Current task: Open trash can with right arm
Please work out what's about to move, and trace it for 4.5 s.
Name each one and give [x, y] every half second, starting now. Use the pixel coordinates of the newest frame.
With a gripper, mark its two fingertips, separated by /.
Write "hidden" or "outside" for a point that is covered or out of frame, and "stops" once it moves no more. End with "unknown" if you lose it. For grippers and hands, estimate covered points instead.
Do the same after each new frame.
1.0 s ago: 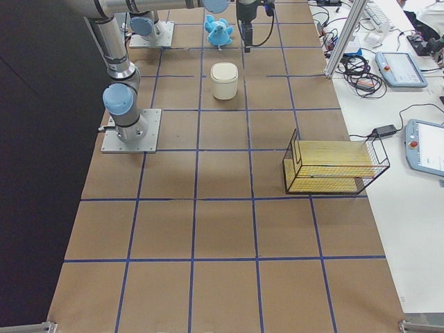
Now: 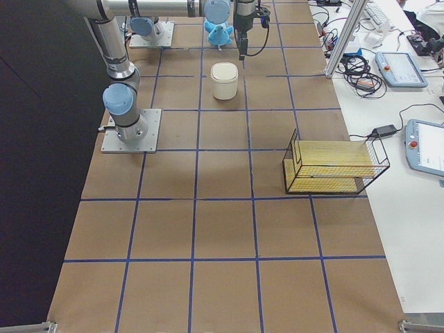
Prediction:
black robot gripper: [242, 60]/[242, 59] [233, 61]/[233, 60] [225, 62]/[225, 61] [224, 67]/[224, 66] [226, 69]/[226, 67] [227, 66]/[227, 65] [232, 64]/[232, 63] [239, 63]/[239, 61] [245, 62]/[245, 60] [246, 61]/[246, 60]

